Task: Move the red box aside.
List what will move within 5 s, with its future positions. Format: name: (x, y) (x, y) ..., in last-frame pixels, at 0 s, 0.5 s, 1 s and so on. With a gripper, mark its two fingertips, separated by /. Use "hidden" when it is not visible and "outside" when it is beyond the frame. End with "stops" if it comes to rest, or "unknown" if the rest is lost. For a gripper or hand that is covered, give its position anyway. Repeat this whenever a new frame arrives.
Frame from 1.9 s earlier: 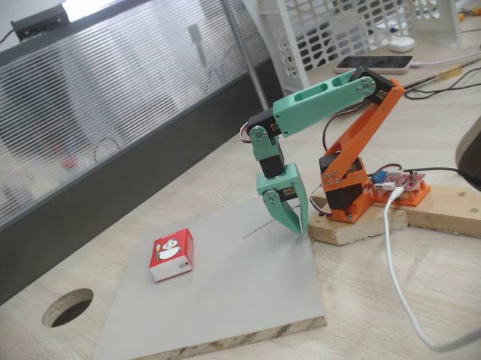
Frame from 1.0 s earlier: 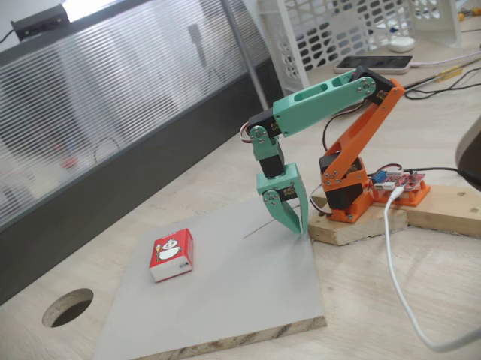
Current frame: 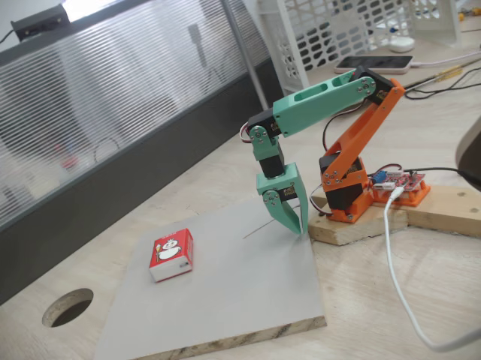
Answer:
red box with snowman print: (171, 255) (171, 255) (171, 255) (171, 255) (171, 255) (171, 255) (171, 255) (170, 256) (152, 261) (142, 264) (135, 267)
green robot gripper: (299, 234)/(304, 232) (268, 238)/(273, 237) (237, 243)/(241, 241) (205, 247)/(210, 246) (188, 243)/(194, 242) (186, 241)/(191, 240) (188, 245)/(193, 244) (192, 250)/(196, 248) (171, 257)/(176, 255) (159, 261)/(164, 260) (147, 263)/(152, 262)

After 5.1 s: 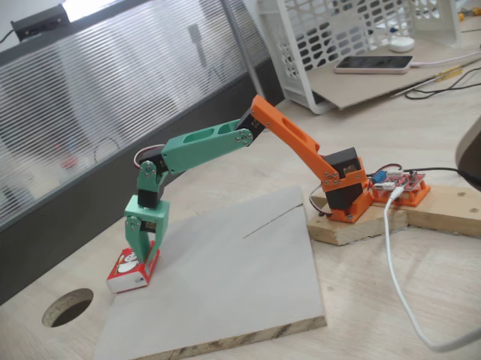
red box with snowman print: (133, 268) (123, 270) (122, 270) (119, 272) (119, 272) (112, 276) (108, 279) (108, 275) stops
green robot gripper: (143, 263)/(147, 263) (136, 272)/(140, 272) (129, 267)/(134, 268) (122, 269)/(126, 269) (121, 269)/(125, 269) (115, 273)/(118, 274) (110, 277)/(114, 278) (110, 277)/(114, 278) (110, 274)/(114, 275) (120, 264)/(125, 264) (158, 272)/(162, 271)

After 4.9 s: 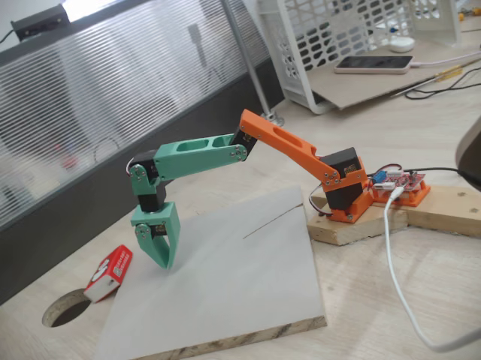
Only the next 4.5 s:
green robot gripper: (165, 269)/(170, 268) (128, 282)/(132, 282) (85, 266)/(89, 268) (105, 255)/(109, 257) (181, 201)/(186, 201) (251, 183)/(257, 182) (286, 231)/(291, 229) (292, 236)/(298, 235) (295, 236)/(301, 234) (297, 235)/(303, 233)

